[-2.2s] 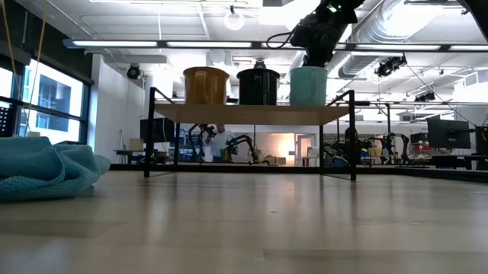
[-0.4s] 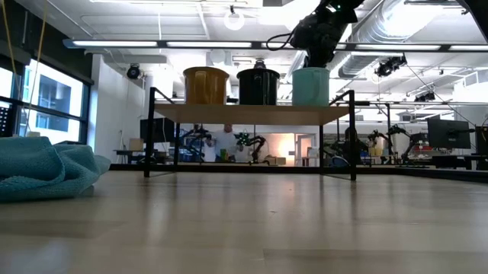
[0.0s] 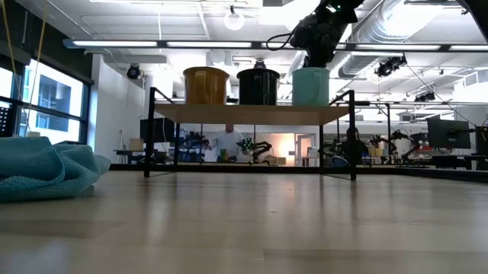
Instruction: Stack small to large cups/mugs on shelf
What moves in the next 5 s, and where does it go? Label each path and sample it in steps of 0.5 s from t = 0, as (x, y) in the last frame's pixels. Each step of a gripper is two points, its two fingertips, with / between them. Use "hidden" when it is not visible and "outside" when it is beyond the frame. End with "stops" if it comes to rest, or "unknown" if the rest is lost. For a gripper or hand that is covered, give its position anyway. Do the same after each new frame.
robot's right gripper: (305, 79)/(305, 79) (303, 82)/(303, 82) (302, 84)/(302, 84) (302, 82)/(302, 82) (302, 81)/(302, 81) (301, 81)/(301, 81) (304, 80)/(303, 82) (303, 81)/(302, 83) (302, 81)/(301, 83) (303, 79)/(302, 81) (312, 58)/(310, 60)

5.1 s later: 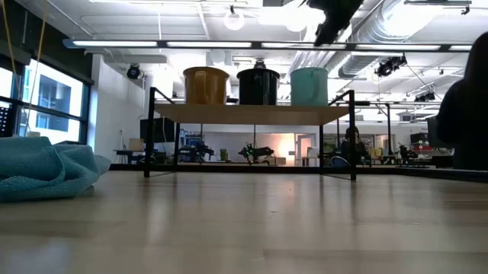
robot's left gripper: outside outside outside outside outside outside outside outside outside outside (134, 16)/(135, 13)
robot's right gripper: (316, 47)/(314, 49) outside outside outside outside outside outside outside outside outside outside/(361, 1)

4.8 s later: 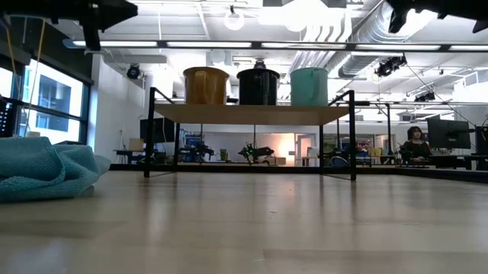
robot's left gripper: (138, 10)/(138, 7) (134, 22)/(134, 19) (134, 31)/(135, 28) (135, 28)/(135, 25) (120, 26)/(120, 22) (116, 28)/(116, 25) (120, 31)/(120, 28) (123, 32)/(122, 28) (119, 49)/(119, 47) (123, 36)/(122, 33) (114, 6)/(112, 3)
robot's right gripper: outside (358, 14)/(357, 16) (359, 12)/(358, 14) (361, 20)/(359, 22) (373, 11)/(372, 13) outside outside outside/(388, 2) (390, 0)/(388, 3) (388, 3)/(386, 6) (387, 7)/(385, 9)

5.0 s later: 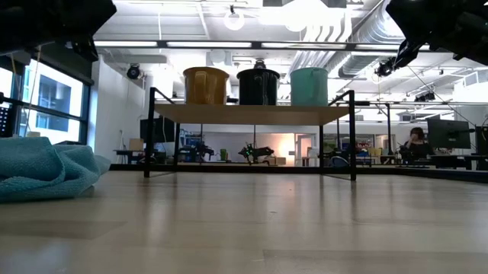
robot's left gripper: (114, 6)/(112, 3) (116, 6)/(114, 3) (121, 19)/(119, 17) (124, 50)/(122, 48) (125, 67)/(123, 65) (126, 72)/(124, 70) (126, 29)/(124, 27) (121, 21)/(120, 19) (120, 35)/(117, 33) (116, 53)/(113, 51) (117, 53)/(114, 52)
robot's right gripper: (387, 7)/(385, 9) (386, 9)/(385, 11) (386, 9)/(385, 11) (385, 13)/(383, 15) (383, 18)/(381, 20) (383, 17)/(382, 19) (394, 2)/(391, 4) outside/(394, 2) outside/(394, 2) outside/(394, 2) (402, 2)/(399, 4)

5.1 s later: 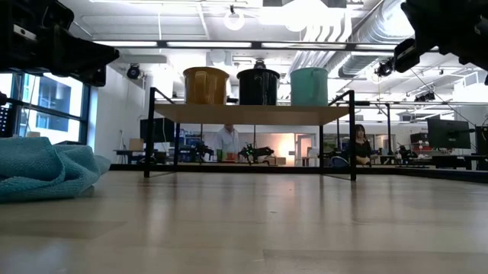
robot's right gripper: (404, 5)/(401, 7) (392, 16)/(392, 16) (376, 47)/(376, 47) (371, 67)/(371, 68) (375, 62)/(375, 62) (380, 65)/(380, 65) (390, 63)/(390, 63) (389, 69)/(389, 69) (388, 78)/(388, 78) (388, 78)/(388, 78) (393, 52)/(393, 52)

